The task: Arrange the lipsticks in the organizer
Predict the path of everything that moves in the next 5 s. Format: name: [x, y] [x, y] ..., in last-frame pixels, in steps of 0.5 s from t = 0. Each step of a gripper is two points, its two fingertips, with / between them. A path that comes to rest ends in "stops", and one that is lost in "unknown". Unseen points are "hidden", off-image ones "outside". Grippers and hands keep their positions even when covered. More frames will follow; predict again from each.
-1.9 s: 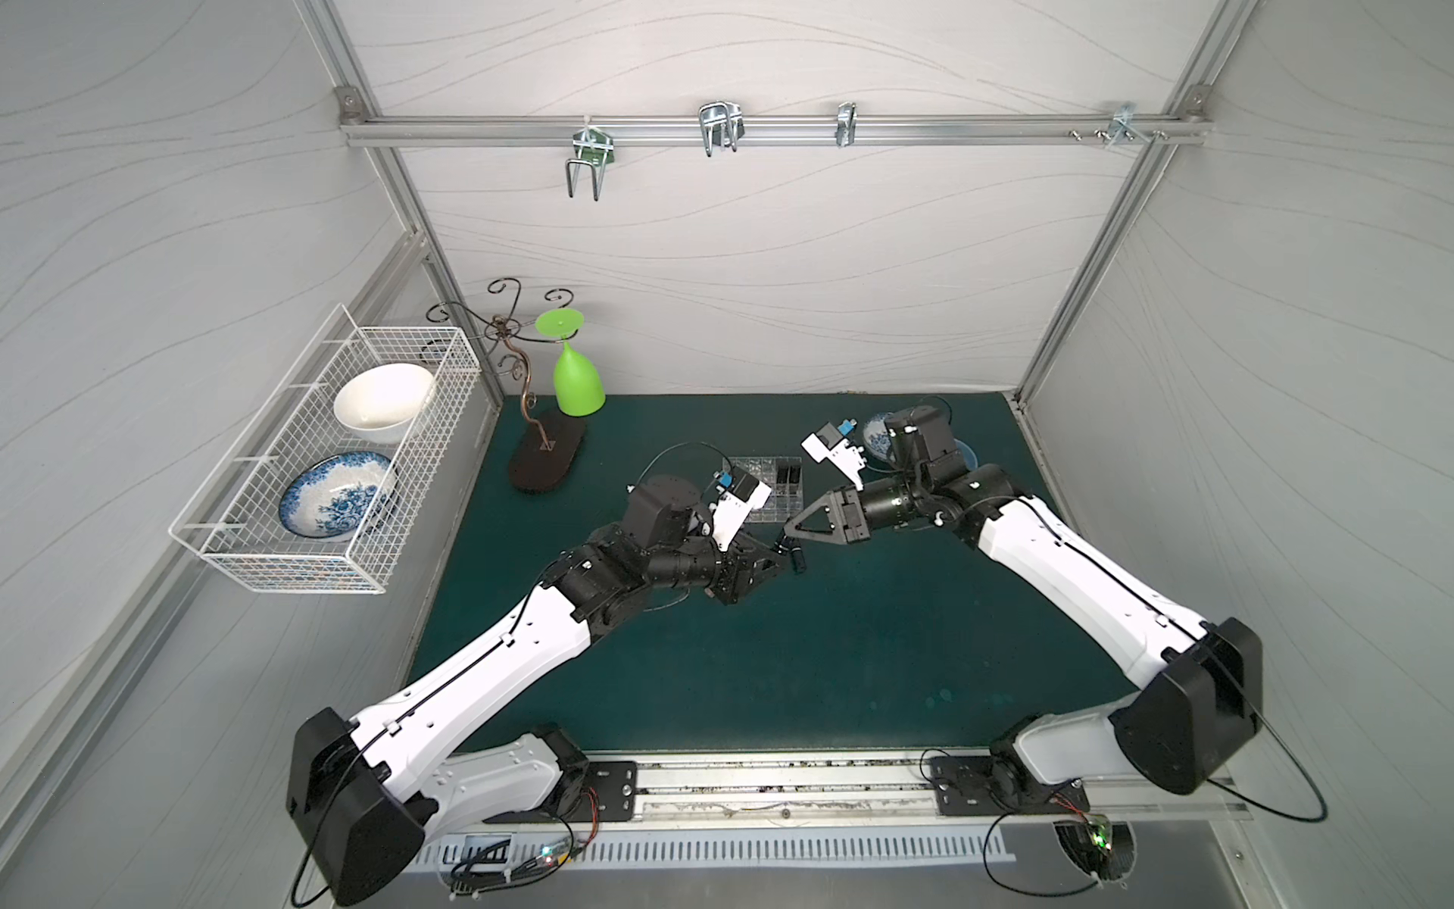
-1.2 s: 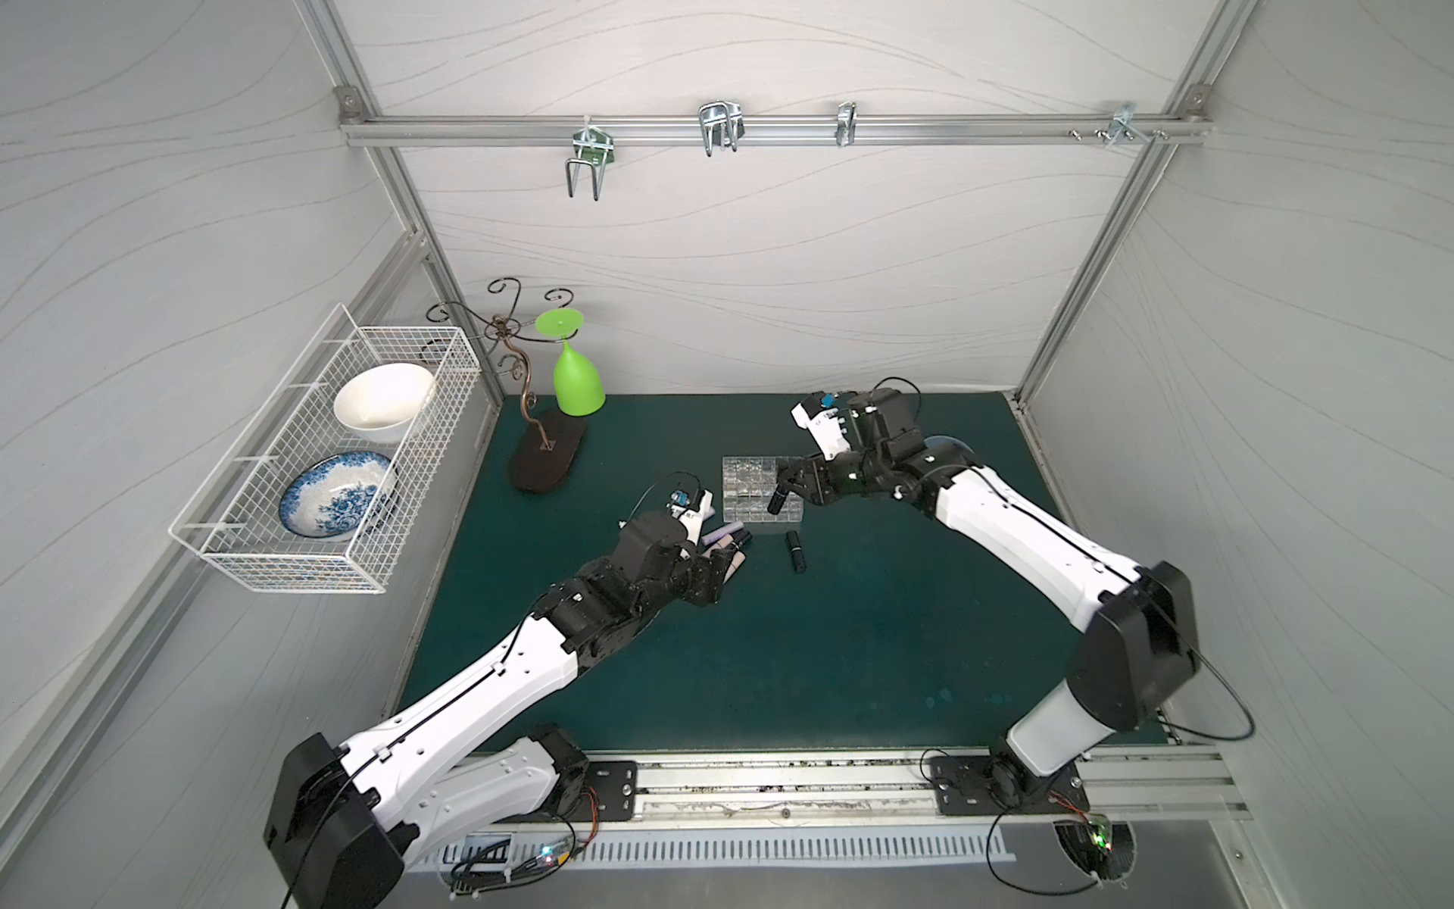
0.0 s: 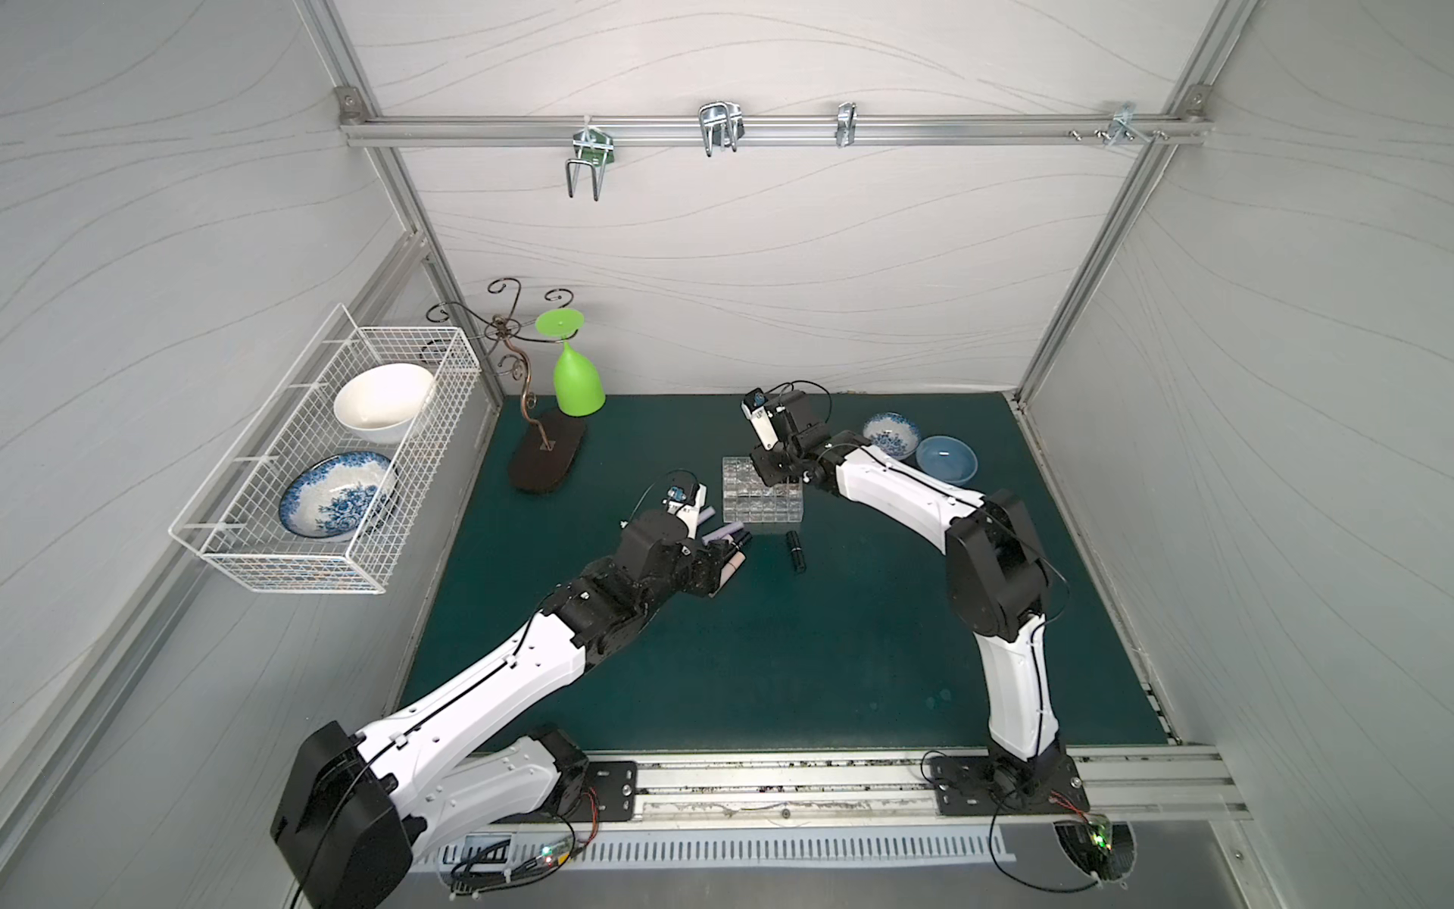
left gripper: [745, 543]/[725, 541] [745, 543]/[725, 541] [745, 543]/[725, 541] [745, 543]/[725, 541] [745, 545]/[725, 541] [745, 583]/[726, 574] [752, 608]/[733, 595] [784, 582]/[761, 573] [791, 575]/[770, 568] [787, 573]/[774, 568] [768, 570]/[758, 564]
right gripper: [770, 479]/[761, 470] [772, 479]/[763, 470] [779, 484]/[768, 475] [779, 485]/[767, 475] [779, 486]/[766, 475] [807, 498]/[793, 480] [834, 509]/[820, 486] [857, 518]/[843, 493] [857, 518]/[843, 491] [855, 518]/[840, 491] [841, 517]/[827, 494]

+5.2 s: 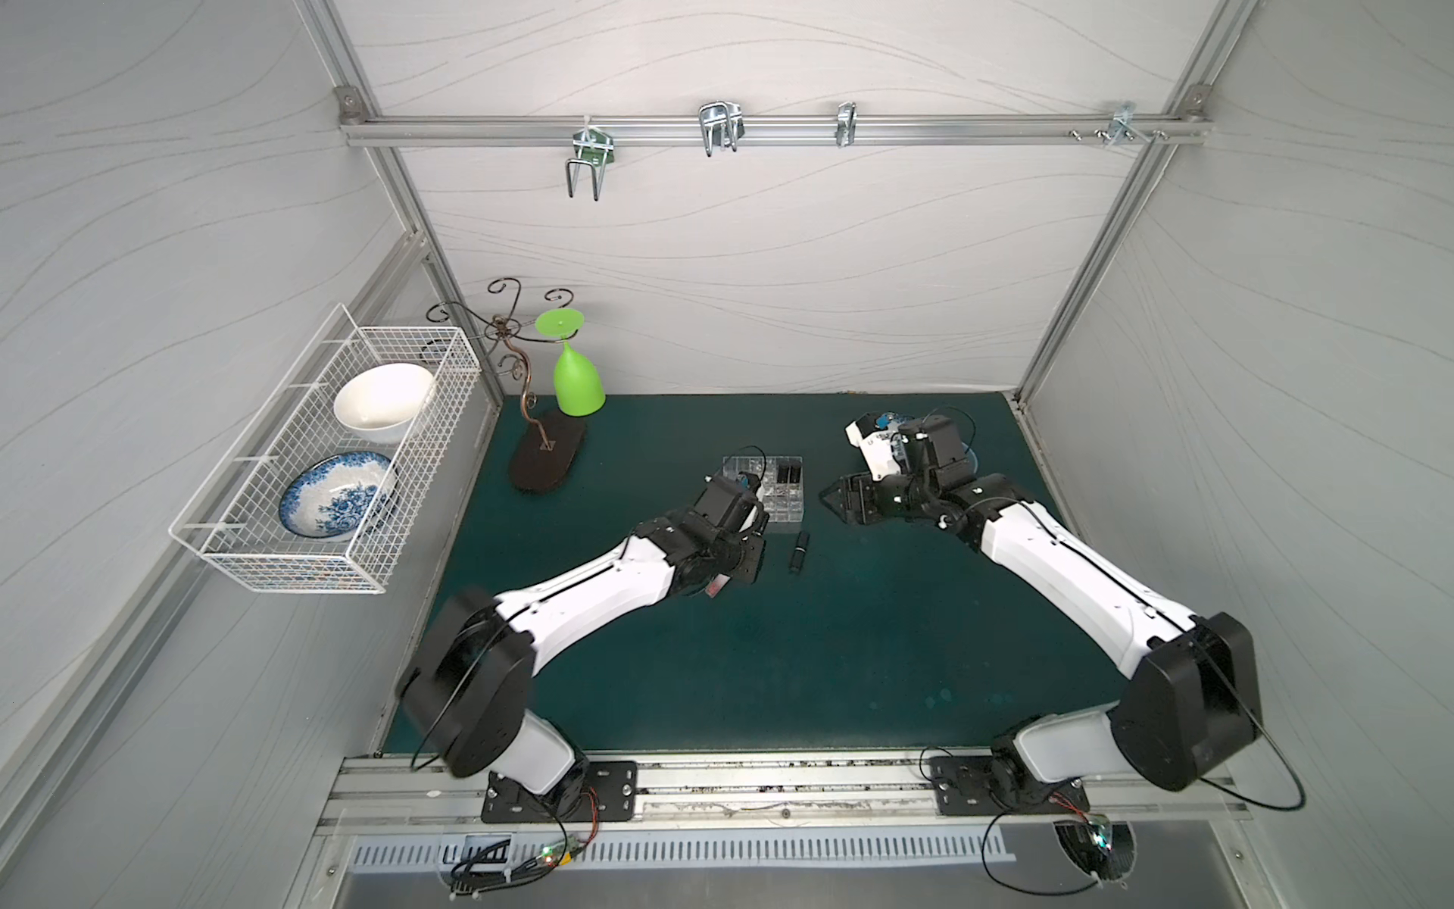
black lipstick: [757, 541] [774, 532] [791, 523] [788, 525] [786, 525] [775, 481] [768, 470] stops
left gripper: [757, 568]/[748, 561] [775, 557]/[767, 549] [793, 545]/[786, 536] [793, 545]/[784, 536] [772, 561]/[759, 545] [745, 546]/[726, 539] [745, 541]/[725, 536] [745, 541]/[725, 536] [745, 545]/[726, 539] [769, 567]/[749, 558] [790, 589]/[768, 577]
right gripper: [834, 516]/[820, 495] [813, 514]/[805, 498] [793, 511]/[791, 500] [786, 516]/[784, 507] [788, 511]/[786, 502] [780, 480]/[772, 471] [770, 477]/[761, 468] [770, 479]/[761, 470] [773, 486]/[761, 473] [816, 511]/[801, 490] [857, 529]/[841, 502]

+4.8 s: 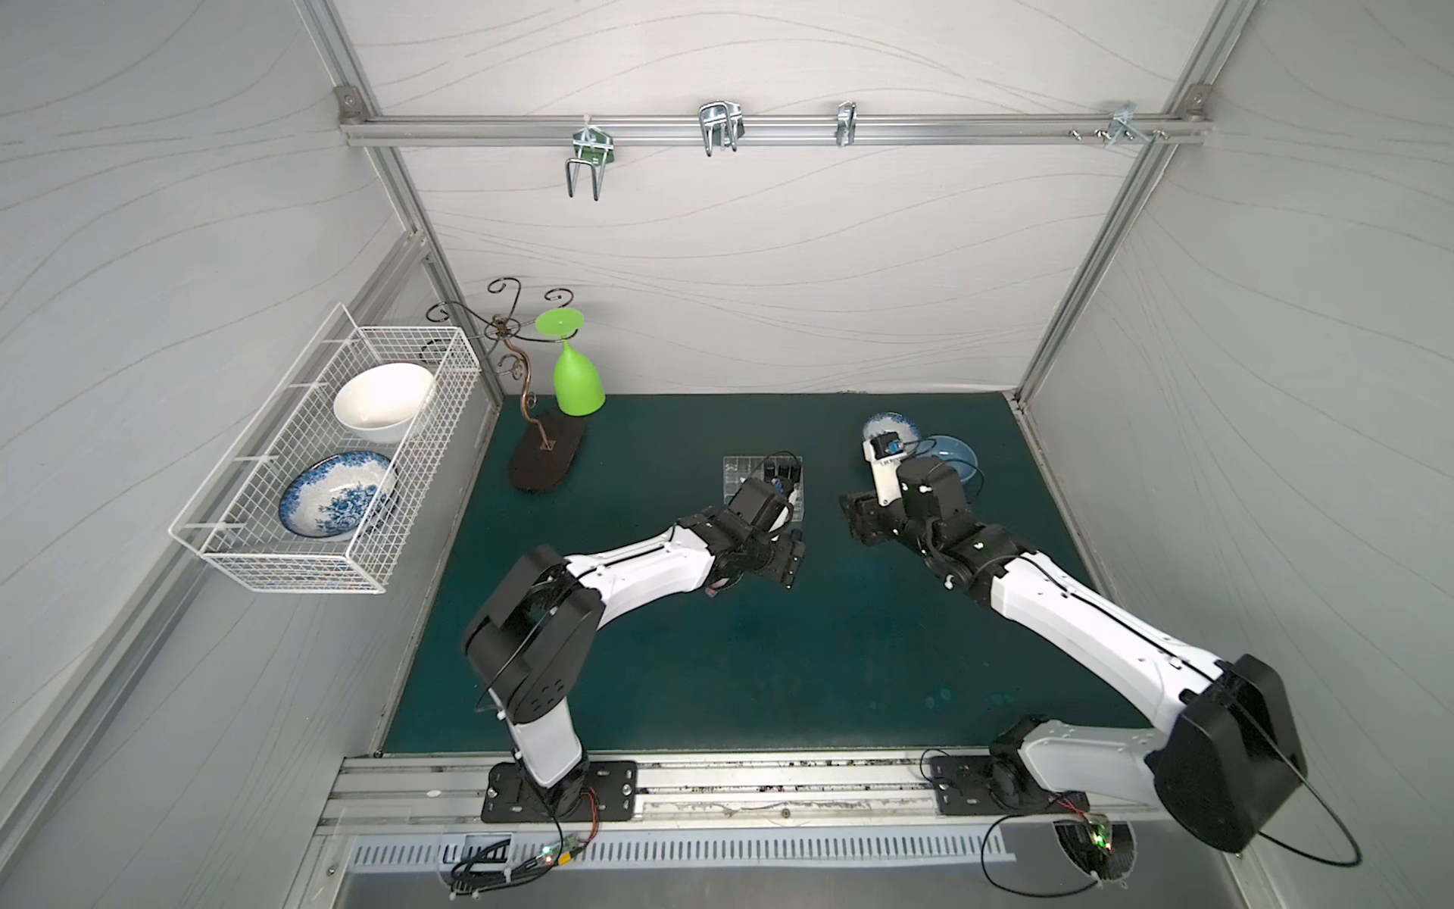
left gripper: [793, 586]/[770, 575] [786, 593]/[766, 579] [741, 543]/[723, 534] [723, 548]/[709, 532] [743, 548]/[729, 534] [759, 564]/[756, 543] [780, 559]/[778, 542] [798, 556]/[795, 543] [799, 564]/[797, 553] [800, 568]/[797, 559] [774, 539]/[768, 532]
right gripper: [857, 534]/[841, 504] [857, 523]/[843, 498] [793, 563]/[782, 541] [784, 570]/[770, 554] [795, 570]/[786, 561] [807, 561]/[802, 552] [804, 581]/[802, 572] [802, 598]/[802, 589] [803, 599]/[803, 589] [804, 601]/[804, 589] [797, 570]/[795, 556]

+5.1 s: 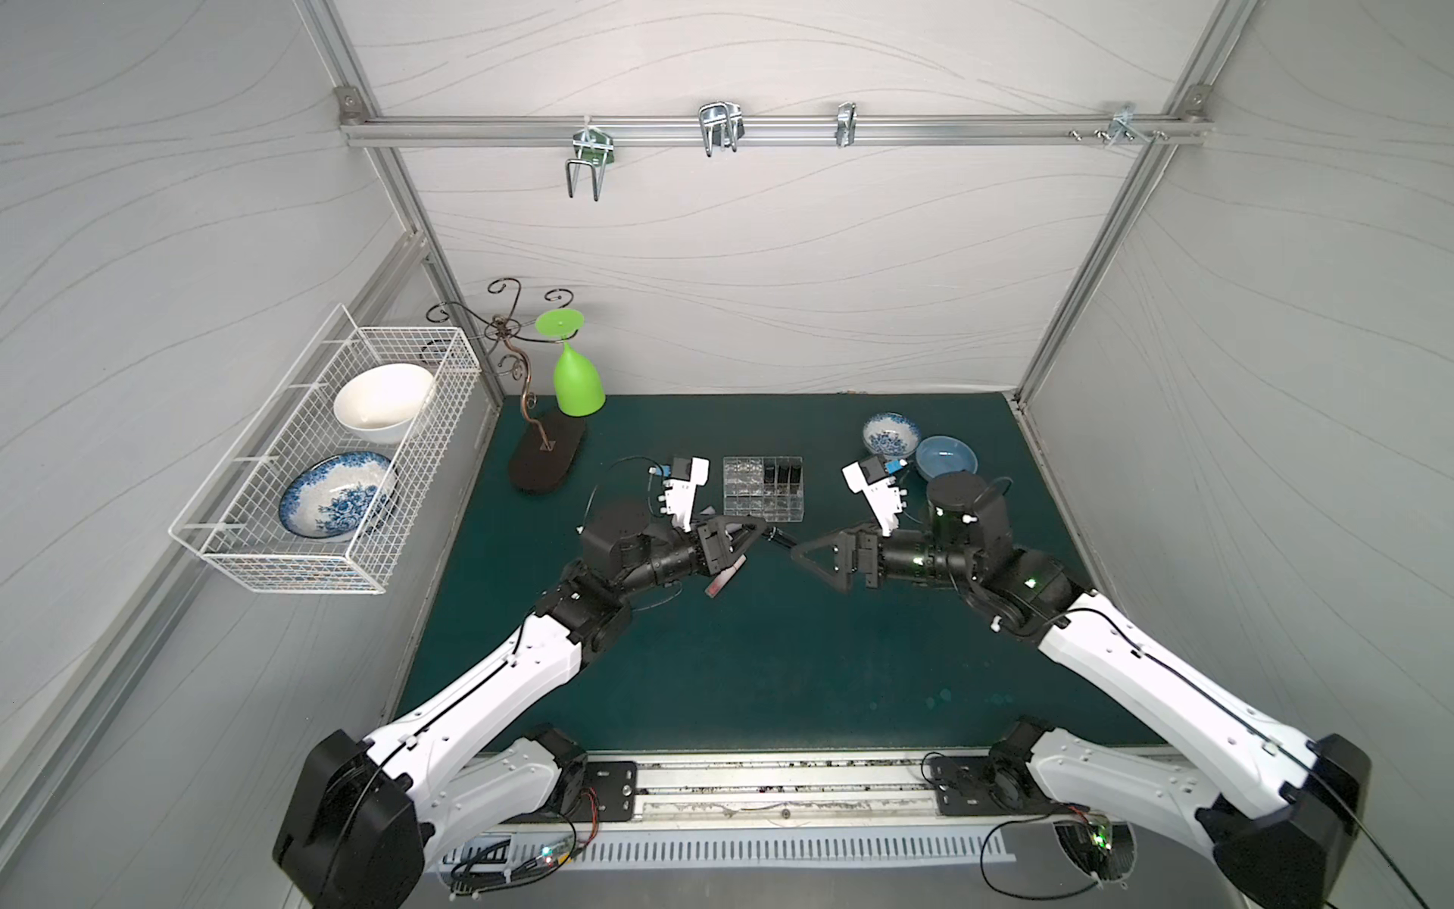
black lipstick: [775, 536] [759, 470] [753, 469] [753, 469] [754, 470] [752, 474] [752, 473] [753, 473] [755, 473] [756, 473] hidden
left gripper: [768, 532]/[761, 525] [750, 473]/[741, 466] [748, 473]/[739, 466] [744, 482]/[730, 474] [741, 493]/[720, 484] [703, 527]/[688, 511] [701, 538]/[687, 521] stops
right gripper: [795, 561]/[793, 548] [782, 493]/[777, 482] [768, 476]/[764, 467] [770, 472]/[765, 462] [775, 470]/[770, 459] [763, 472]/[757, 461] [757, 476]/[749, 467] [757, 480]/[746, 471] [757, 485]/[745, 475] [758, 488]/[743, 477] [753, 508]/[737, 494]

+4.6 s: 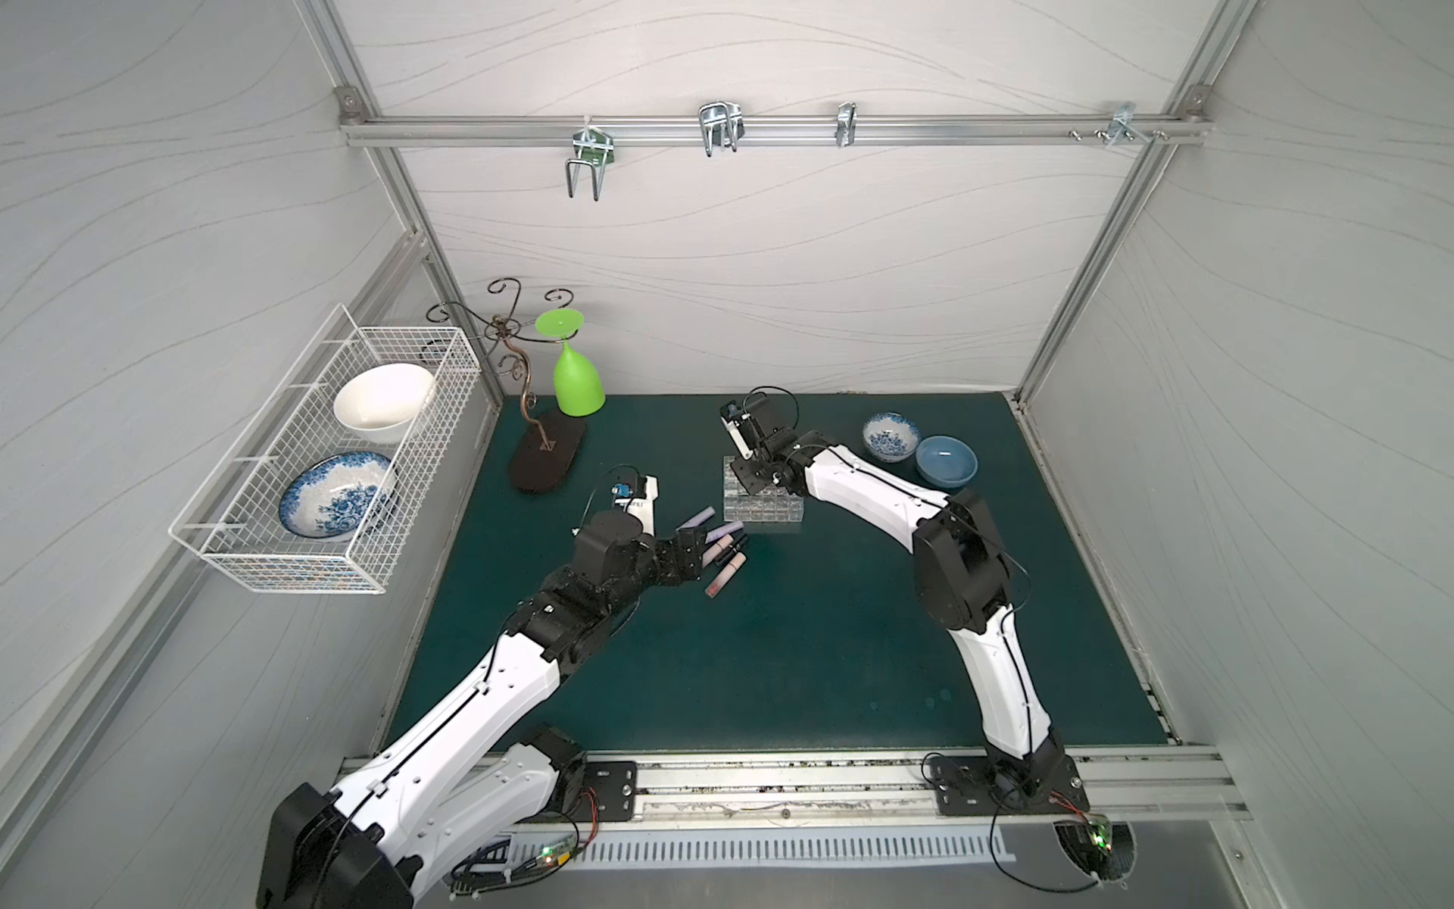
black lipstick: [736, 570] [736, 570] [736, 570] [736, 570] [736, 570] [735, 570] [735, 568] [742, 572] [755, 595] [778, 627] [795, 647]
left gripper: [706, 550]/[697, 532] [698, 548]/[689, 529] [690, 548]/[681, 527] [684, 549]/[675, 527] [678, 550]/[669, 527] [675, 550]/[666, 527] [678, 549]/[669, 527] [686, 543]/[677, 521] [710, 527]/[703, 504] [736, 556]/[732, 536] [754, 607]/[762, 590]
right gripper: [759, 489]/[743, 477] [751, 515]/[735, 499] [746, 536]/[729, 519] [742, 551]/[724, 535] [738, 565]/[718, 551] [735, 572]/[717, 559] [736, 570]/[723, 558] [747, 576]/[732, 564] [761, 607]/[744, 590] [790, 646]/[767, 625] [813, 668]/[784, 641]

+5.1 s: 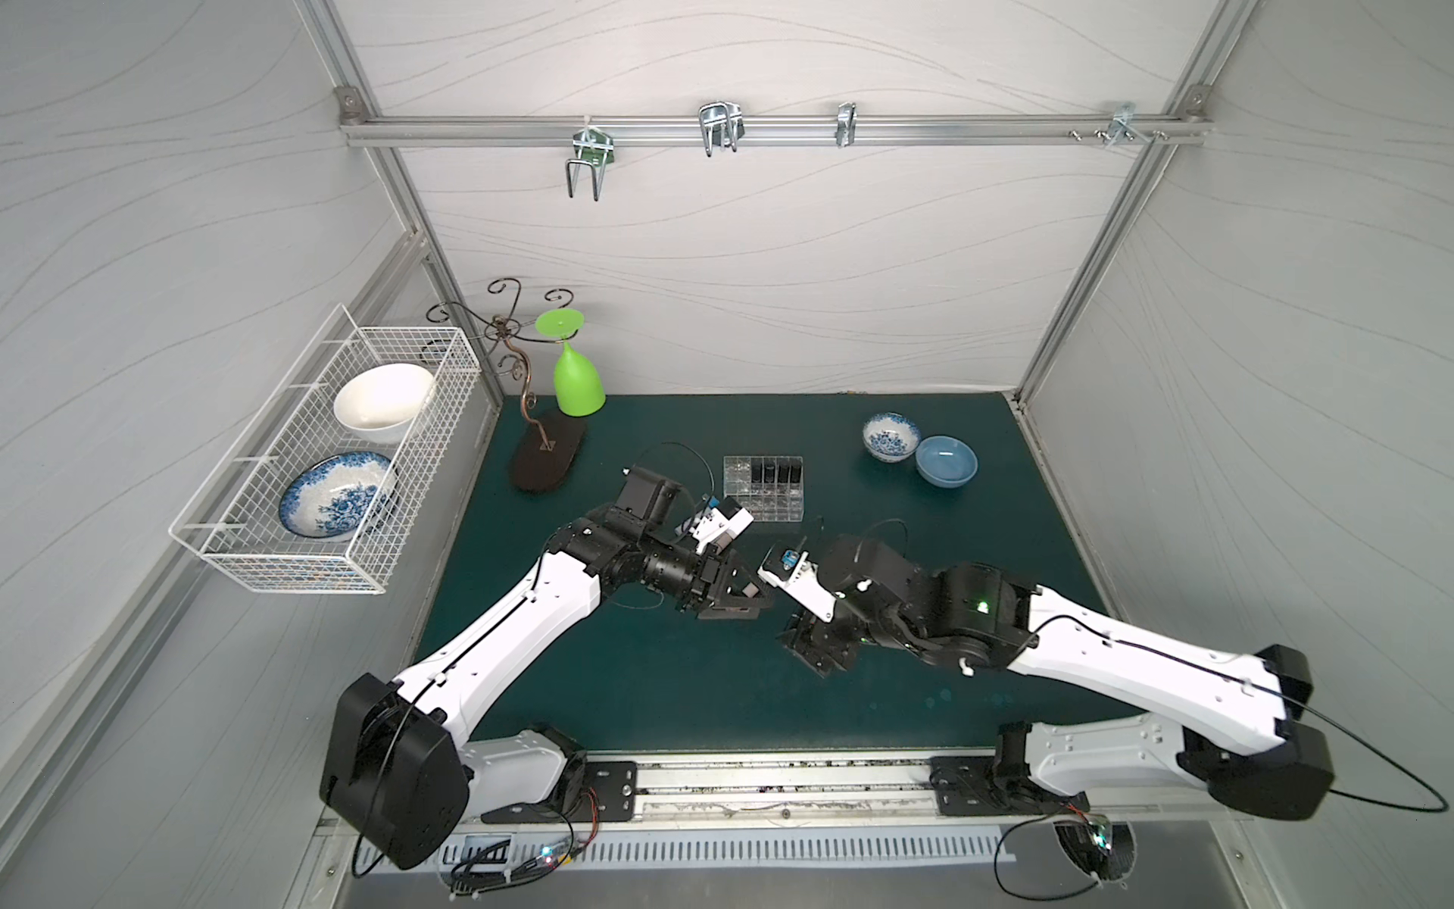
black lipstick: [797, 650] [786, 671] [780, 678] [790, 681] [806, 689] [813, 692] [809, 690] [802, 660] [794, 628] [794, 640] [790, 645]
left gripper: [757, 614]/[766, 598] [740, 644]/[759, 629] [743, 680]/[765, 664] [766, 691]/[784, 675] [797, 707]/[812, 687] [815, 723]/[829, 702] [809, 720]/[822, 702] [802, 689]/[808, 676] [791, 657]/[791, 644] [792, 669]/[790, 656] [791, 673]/[787, 661]
right gripper: [816, 670]/[786, 643] [843, 669]/[814, 637] [873, 642]/[847, 608] [885, 628]/[858, 595] [889, 632]/[861, 599] [899, 638]/[869, 603] [910, 645]/[878, 609] [907, 639]/[876, 604] [866, 632]/[848, 600] [812, 637]/[815, 609] [797, 639]/[797, 622]

